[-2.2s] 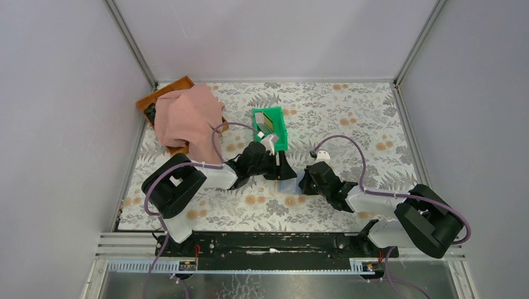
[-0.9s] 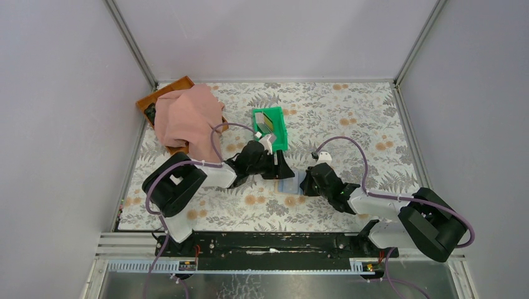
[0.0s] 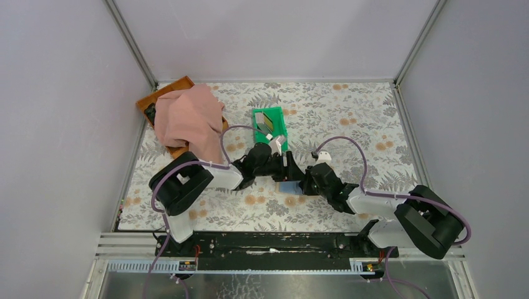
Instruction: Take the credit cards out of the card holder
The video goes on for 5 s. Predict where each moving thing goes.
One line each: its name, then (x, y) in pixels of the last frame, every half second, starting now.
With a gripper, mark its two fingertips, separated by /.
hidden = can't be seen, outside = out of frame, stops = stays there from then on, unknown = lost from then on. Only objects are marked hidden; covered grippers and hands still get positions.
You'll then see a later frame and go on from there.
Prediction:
white card with black stripe: (303, 184) (303, 184) (303, 184) (303, 184) (302, 184) (301, 183) (300, 183) (300, 182) (293, 180) (290, 176) (290, 171)
robot's left gripper: (297, 178)/(307, 178) (303, 179)/(313, 179) (298, 172)/(309, 172) (293, 177)/(306, 176) (297, 179)/(305, 179) (299, 181)/(300, 181) (295, 182)/(299, 181) (295, 181)/(295, 181) (289, 179)/(289, 179) (279, 165)/(279, 165) (284, 167)/(284, 167)
robot's right gripper: (300, 183)/(300, 183) (313, 180)/(313, 180) (316, 187)/(316, 187) (311, 186)/(311, 186) (309, 185)/(309, 185) (309, 185)/(309, 185) (308, 184)/(308, 184) (308, 184)/(308, 184) (307, 184)/(307, 184) (305, 183)/(311, 183) (290, 181)/(298, 176)

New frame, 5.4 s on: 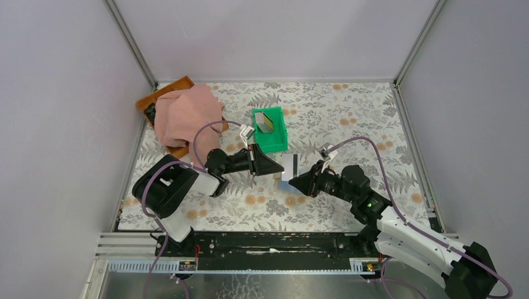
white card with black stripe: (289, 167) (288, 171) (286, 179) (286, 175) (281, 137) (272, 116) (269, 115) hidden hidden hidden hidden
robot's left gripper: (285, 168)/(285, 168) (284, 171)/(283, 173) (284, 172)/(283, 174) (283, 169)/(283, 169) (274, 115)/(274, 115) (269, 111)/(269, 111) (265, 109)/(265, 109) (269, 109)/(269, 109) (267, 112)/(267, 112) (261, 114)/(261, 114) (260, 114)/(261, 114)
robot's right gripper: (289, 181)/(291, 179) (290, 183)/(290, 183) (289, 191)/(289, 191) (288, 194)/(292, 188) (299, 186)/(308, 181) (300, 188)/(309, 183) stops

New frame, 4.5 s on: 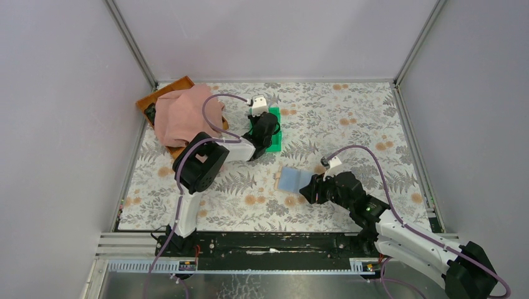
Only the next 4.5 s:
robot's left gripper: (261, 114)/(261, 114) (260, 114)/(261, 114) (258, 115)/(260, 115) (255, 116)/(258, 115) (252, 115)/(256, 115) (250, 112)/(254, 111) (257, 127)/(276, 126) (253, 151)/(274, 155) (252, 166)/(272, 171) (251, 164)/(271, 167)
robot's right gripper: (300, 190)/(308, 186) (300, 190)/(308, 186) (300, 190)/(308, 186) (300, 190)/(308, 186) (300, 190)/(308, 186) (300, 191)/(308, 186) (305, 188)/(305, 188) (319, 180)/(319, 180) (309, 190)/(309, 190) (300, 177)/(308, 176)

